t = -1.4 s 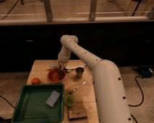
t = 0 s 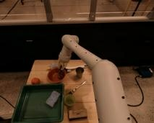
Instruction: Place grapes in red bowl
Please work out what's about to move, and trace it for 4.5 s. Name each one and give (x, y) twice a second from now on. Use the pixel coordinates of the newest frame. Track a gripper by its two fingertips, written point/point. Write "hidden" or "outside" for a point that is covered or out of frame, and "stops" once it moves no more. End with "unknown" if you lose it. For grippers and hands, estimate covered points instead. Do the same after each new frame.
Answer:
robot gripper: (60, 70)/(63, 70) (60, 70)/(63, 70) (61, 70)/(63, 70) (60, 70)/(62, 70) (57, 70)/(64, 71) (48, 67)/(68, 72) stops

